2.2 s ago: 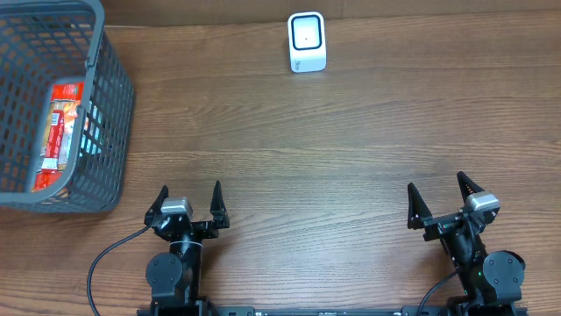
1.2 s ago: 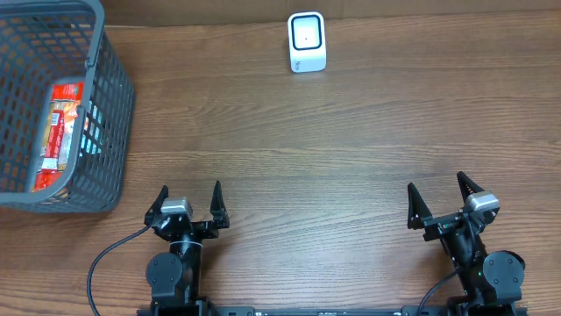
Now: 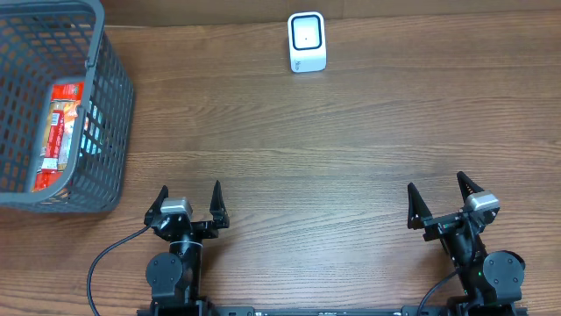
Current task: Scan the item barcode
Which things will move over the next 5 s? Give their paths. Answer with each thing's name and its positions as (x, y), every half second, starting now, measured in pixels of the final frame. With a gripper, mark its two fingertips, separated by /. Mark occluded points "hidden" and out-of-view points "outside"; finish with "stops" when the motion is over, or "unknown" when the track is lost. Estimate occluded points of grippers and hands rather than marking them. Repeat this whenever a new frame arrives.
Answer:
teal packet: (89, 128) (89, 128) (89, 128) hidden (89, 128) (89, 128) (89, 128) (89, 128) (88, 128) (87, 128) (80, 121)
small orange packet: (73, 117) (73, 117) (73, 117) (73, 117) hidden (73, 117) (73, 117) (72, 116) (72, 115) (71, 113) (65, 108)
robot's left gripper: (169, 187)/(214, 184) (175, 198)/(219, 195) (167, 192)/(217, 192) (154, 145)/(208, 145) (69, 94)/(126, 78) outside/(36, 82) (26, 128)/(66, 106) (61, 139)/(95, 120) (72, 143)/(102, 126) (72, 139)/(100, 125) (81, 141)/(106, 130)

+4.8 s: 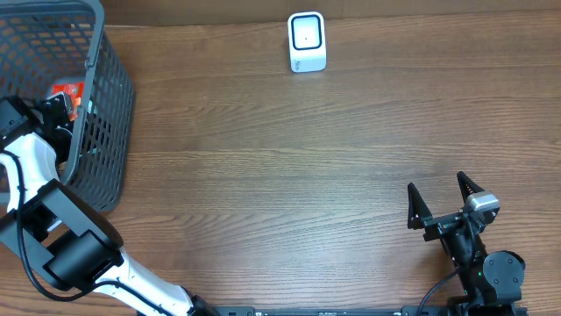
teal packet: (87, 128) (70, 111) (52, 95) (28, 66) (110, 57) (259, 87) (316, 133) (332, 137) hidden hidden hidden
small orange packet: (70, 112) (56, 101) (42, 90) (18, 71) (103, 63) (254, 79) hidden hidden hidden hidden hidden
robot's left gripper: (81, 141)/(109, 128) (83, 140)/(103, 131) (70, 136)/(91, 127) outside/(28, 80) (106, 84)/(138, 81) (236, 107)/(262, 111) (305, 132)/(328, 136) (321, 139)/(343, 142) (337, 143)/(359, 146) (329, 152)/(365, 158) (328, 142)/(370, 148)

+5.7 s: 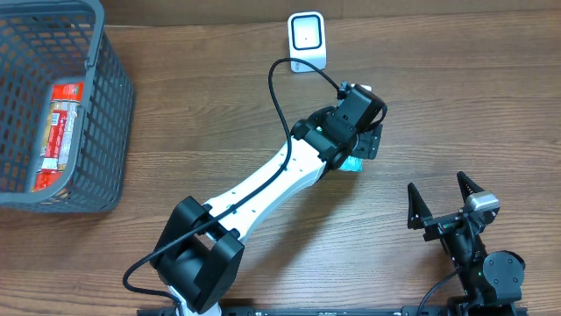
small orange packet: hidden hidden hidden hidden (302, 155) (298, 169) (296, 173) stops
robot's left gripper: (337, 129)/(371, 136) (340, 130)/(361, 134) (345, 132)/(354, 134) (326, 126)/(328, 126) (299, 152)/(300, 152) (296, 167)/(297, 167) (296, 168)/(299, 169) (292, 169)/(305, 170) (282, 166)/(316, 170) (281, 159)/(320, 159) (296, 162)/(323, 164)

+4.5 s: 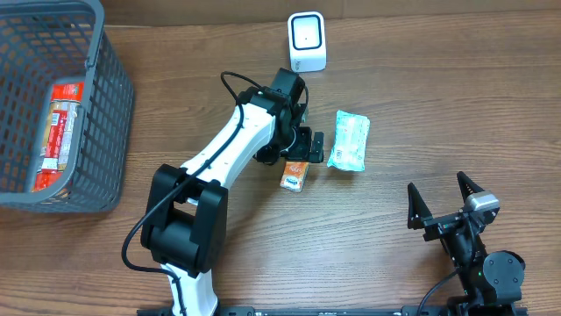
small orange packet: (295, 175) (295, 175) (290, 173) (287, 172) (287, 172) (287, 172) (287, 172) (287, 172) (288, 173) (283, 172) (276, 170)
robot's left gripper: (281, 159)/(320, 159) (296, 162)/(323, 164) (297, 171)/(321, 173) (288, 163)/(315, 163) (288, 156)/(319, 157) (282, 159)/(311, 160) (261, 158)/(288, 158) (266, 155)/(282, 157) (275, 169)/(287, 169) (279, 173)/(279, 173) (260, 154)/(260, 154)

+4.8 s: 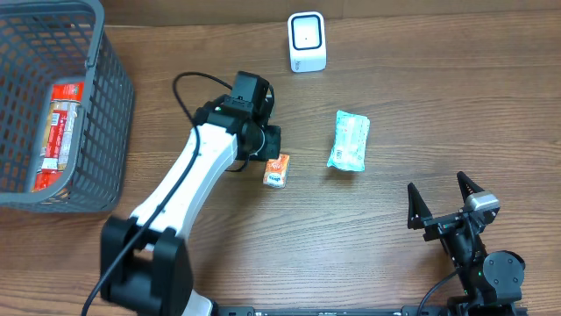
robot's left gripper: (269, 151)/(269, 151) (260, 159)/(260, 159) (266, 167)/(268, 167) (245, 162)/(265, 162) (260, 174)/(275, 174) (271, 174)/(271, 174) (264, 168)/(264, 168) (259, 170)/(259, 170) (270, 174)/(270, 174) (273, 175)/(273, 175) (267, 177)/(273, 178)

